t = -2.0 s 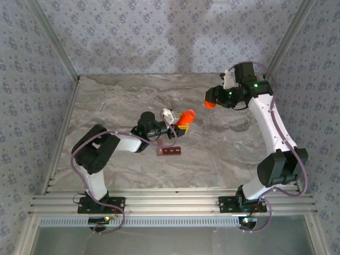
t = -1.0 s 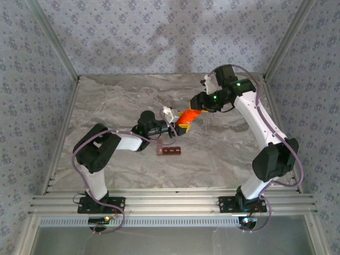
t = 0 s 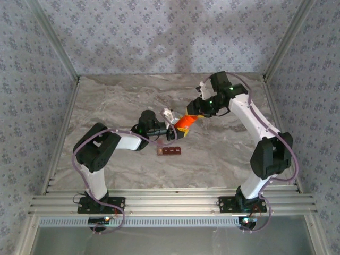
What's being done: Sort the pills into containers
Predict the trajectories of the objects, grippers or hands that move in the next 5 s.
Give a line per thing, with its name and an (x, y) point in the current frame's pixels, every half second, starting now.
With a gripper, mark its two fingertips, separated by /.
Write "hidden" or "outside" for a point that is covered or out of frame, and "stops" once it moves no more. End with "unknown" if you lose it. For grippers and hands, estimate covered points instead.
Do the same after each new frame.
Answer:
orange pill bottle: (184, 122) (185, 121) (186, 118) (187, 116) (188, 116) (188, 115) stops
orange bottle cap: (191, 116) (191, 115) (193, 112) (194, 109) (194, 109) (194, 109) (195, 109) (195, 109) (194, 108) stops
robot's left gripper: (186, 122)/(189, 129) (185, 122)/(188, 129) (187, 117)/(190, 125) (189, 115)/(192, 123) (191, 115)/(193, 122) (192, 114)/(194, 121) (192, 114)/(194, 122) (192, 115)/(193, 122) (189, 117)/(191, 124) (190, 114)/(192, 121) (190, 114)/(192, 121)
robot's right gripper: (186, 114)/(193, 115) (186, 113)/(193, 116) (185, 109)/(194, 112) (196, 95)/(206, 100) (198, 98)/(207, 96) (191, 103)/(201, 101) (191, 106)/(199, 104) (191, 106)/(197, 104) (189, 106)/(196, 107) (188, 100)/(200, 102) (194, 97)/(206, 95)

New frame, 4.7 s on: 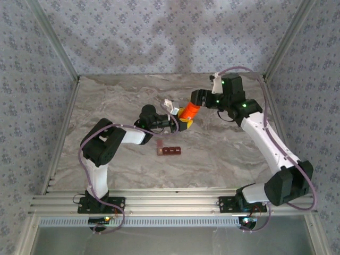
robot's right gripper: (192, 96)/(203, 98) (193, 98)/(205, 96) (190, 101)/(202, 98) (190, 104)/(202, 100) (189, 105)/(197, 103) (189, 106)/(196, 105) (187, 105)/(198, 105) (189, 102)/(200, 98) (189, 106)/(199, 101) (188, 109)/(198, 104) (189, 109)/(195, 107)

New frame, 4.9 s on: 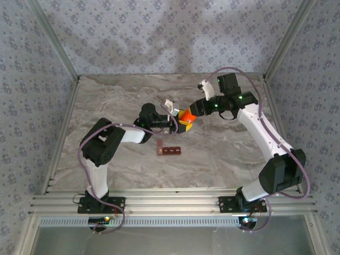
robot's right gripper: (189, 110)/(196, 107) (189, 110)/(195, 109) (189, 109)/(196, 110) (188, 95)/(199, 95) (191, 100)/(202, 97) (188, 107)/(199, 103) (188, 109)/(195, 107) (187, 109)/(194, 108) (188, 109)/(195, 110) (187, 98)/(199, 97) (187, 106)/(197, 101)

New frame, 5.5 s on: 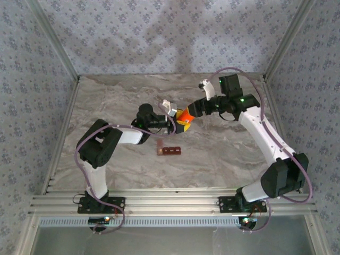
robot's right gripper: (187, 109)/(196, 105) (188, 109)/(193, 107) (188, 108)/(193, 108) (188, 109)/(194, 111) (189, 100)/(202, 101) (186, 108)/(196, 103) (186, 110)/(194, 106) (187, 113)/(194, 109) (188, 112)/(193, 110) (189, 110)/(195, 111) (188, 108)/(196, 110)

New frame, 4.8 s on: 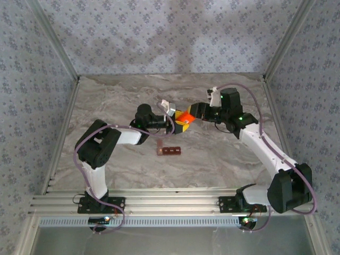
orange bottle cap: (192, 112) (192, 109) (192, 108) (190, 109) (188, 109) (189, 108) (191, 103) (194, 99) (194, 101) (193, 104) (190, 107)
robot's right gripper: (189, 110)/(195, 111) (196, 100)/(206, 102) (193, 98)/(205, 100) (188, 103)/(201, 105) (184, 106)/(197, 108) (185, 104)/(194, 106) (185, 103)/(192, 103) (189, 100)/(194, 97) (191, 101)/(197, 99) (189, 105)/(194, 104) (186, 107)/(191, 106)

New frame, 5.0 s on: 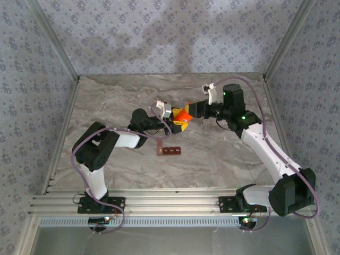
orange bottle cap: (190, 107) (186, 111) (185, 111) (185, 109) (190, 106) (190, 107) (190, 107) (189, 107) (186, 108) (189, 106) (190, 105)
robot's right gripper: (186, 107)/(191, 106) (183, 107)/(190, 108) (182, 106)/(189, 107) (182, 105)/(195, 107) (194, 100)/(204, 97) (188, 108)/(195, 103) (188, 109)/(193, 105) (187, 108)/(191, 106) (184, 107)/(190, 107) (190, 103)/(201, 103) (191, 104)/(199, 99)

